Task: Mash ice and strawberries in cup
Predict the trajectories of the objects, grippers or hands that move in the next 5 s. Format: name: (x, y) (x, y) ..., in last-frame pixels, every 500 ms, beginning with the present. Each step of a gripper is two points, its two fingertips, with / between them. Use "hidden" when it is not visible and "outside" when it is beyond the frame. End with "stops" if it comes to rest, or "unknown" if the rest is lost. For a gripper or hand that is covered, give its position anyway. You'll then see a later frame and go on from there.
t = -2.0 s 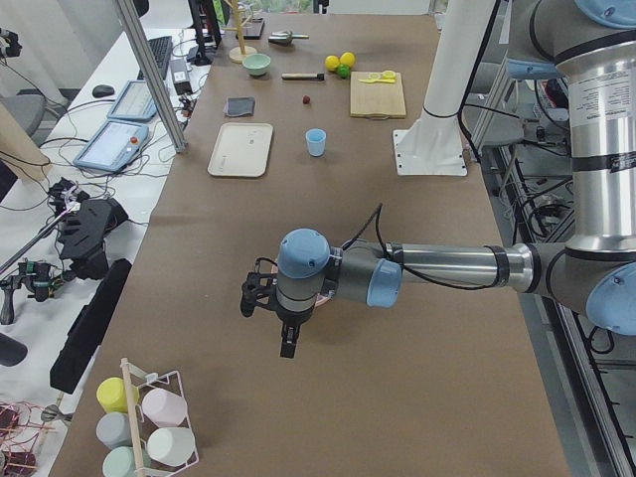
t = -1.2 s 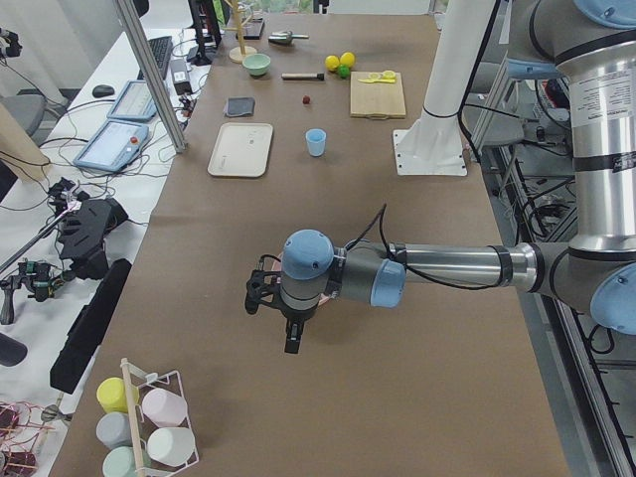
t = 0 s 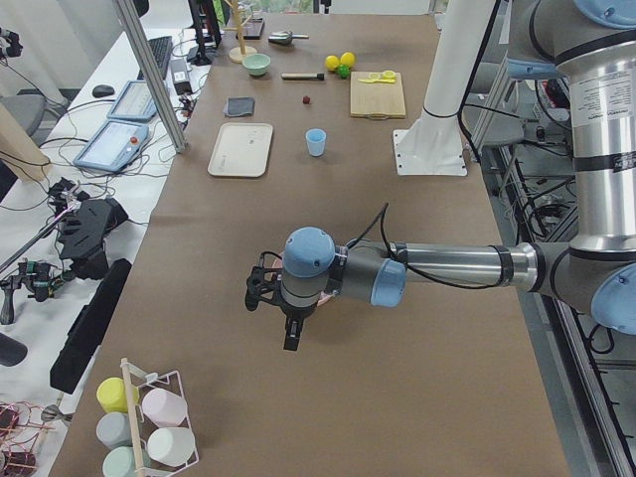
robot's left gripper: (290, 343)/(296, 307) (289, 339)/(296, 304) (286, 333)/(294, 298) (288, 303)/(291, 270) (301, 279)/(301, 249) (316, 283)/(314, 254) (324, 288)/(322, 262) (326, 289)/(325, 265) (327, 289)/(326, 268) (327, 289)/(327, 271) (328, 286)/(328, 274)

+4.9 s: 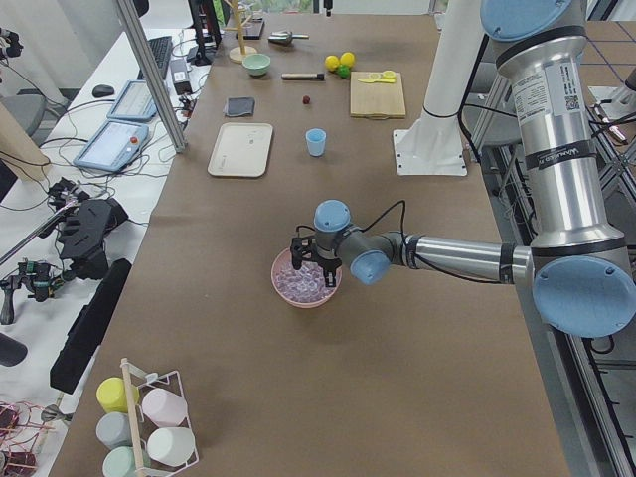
clear ice cube: (330, 284) (328, 280) (315, 256) (283, 197) (295, 148) (302, 140) (309, 137) (314, 134) hidden hidden hidden
robot's left gripper: (328, 286)/(328, 274) (328, 281)/(327, 275) (314, 261)/(314, 255) (280, 201)/(280, 195) (290, 152)/(290, 147) (305, 133)/(305, 129) (312, 133)/(313, 129) (310, 137)/(311, 126) (293, 160)/(301, 143) (281, 193)/(296, 178) (284, 232)/(300, 213)

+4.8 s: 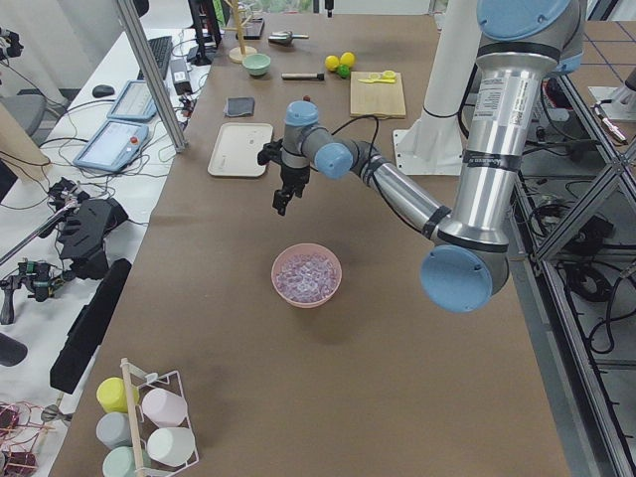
clear ice cube: (292, 276) (292, 276) (292, 276) (292, 276) (292, 276) (292, 276) (292, 275) (292, 275) (292, 267) (293, 256) (293, 244)
robot's left gripper: (281, 215)/(297, 199) (282, 252)/(299, 232) (288, 266)/(301, 248) (292, 274)/(303, 256) (293, 277)/(303, 259) (294, 280)/(304, 262) (295, 278)/(304, 262) (295, 278)/(304, 262) (297, 276)/(303, 265) (298, 272)/(302, 265) (294, 250)/(298, 243)

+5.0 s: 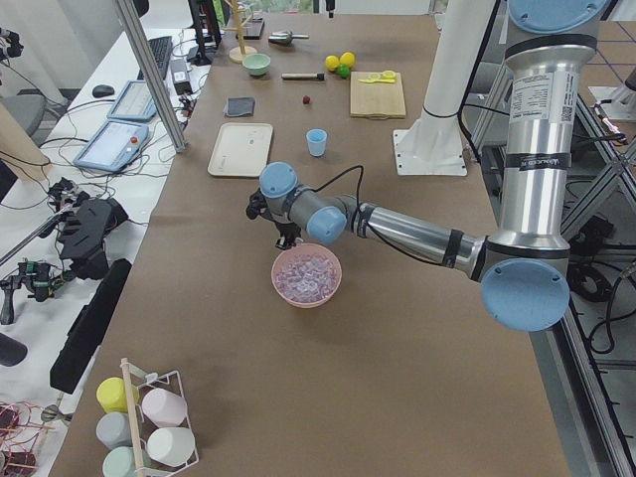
clear ice cube: (293, 243) (294, 182) hidden hidden hidden hidden hidden hidden hidden hidden hidden
robot's left gripper: (293, 246)/(297, 238) (290, 188)/(292, 181) (309, 149)/(310, 143) (318, 130)/(318, 124) (321, 133)/(321, 125) (309, 147)/(312, 128) (293, 185)/(302, 166) (292, 234)/(312, 217) (302, 271)/(326, 257) (302, 294)/(327, 284) (306, 294)/(330, 284)

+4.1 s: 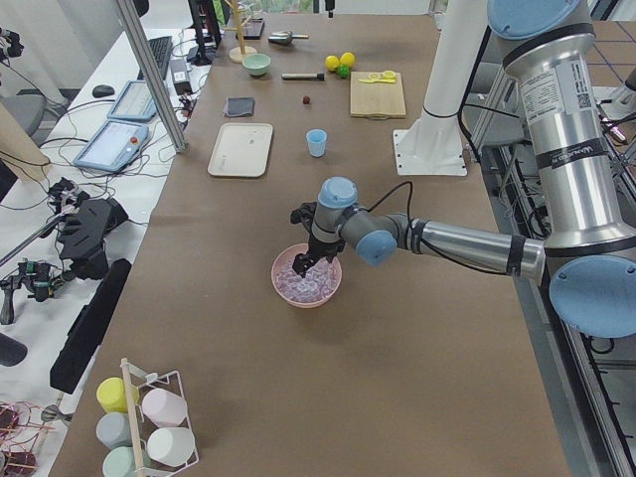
clear ice cube: (318, 294) (318, 294) (318, 294) (319, 294) (322, 291) (322, 284) (316, 255) (309, 197) (308, 154) (317, 138) (322, 129)
robot's left gripper: (302, 277)/(327, 264) (302, 295)/(327, 284) (307, 296)/(331, 285) (312, 298)/(332, 287) (316, 297)/(329, 290) (323, 287)/(329, 284) (310, 260)/(316, 256) (292, 195)/(296, 190) (308, 149)/(311, 145) (320, 134)/(322, 130) (319, 131)/(322, 126)

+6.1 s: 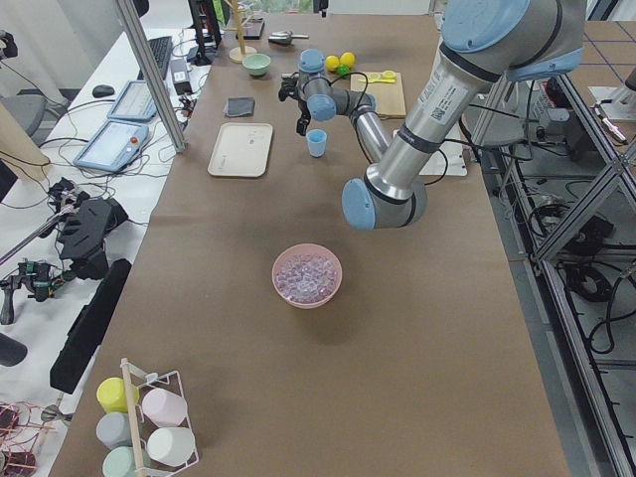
red strawberry: hidden hidden hidden (306, 99) (305, 99) (304, 99) (302, 98) (312, 113) (321, 125) (320, 130) (320, 132)
robot's left gripper: (303, 136)/(312, 119) (284, 158)/(296, 140) (284, 186)/(294, 167) (279, 208)/(289, 187) (279, 212)/(289, 191) (278, 213)/(288, 191) (262, 236)/(276, 214) (258, 252)/(272, 230) stops
robot's right gripper: (324, 18)/(321, 12) (309, 42)/(309, 36) (309, 80)/(308, 71) (310, 101)/(308, 91) (308, 104)/(307, 97) (306, 101)/(305, 97) (304, 100)/(303, 97) (313, 117)/(312, 113) (323, 127)/(322, 123) (323, 130)/(323, 126) (320, 134)/(319, 130)

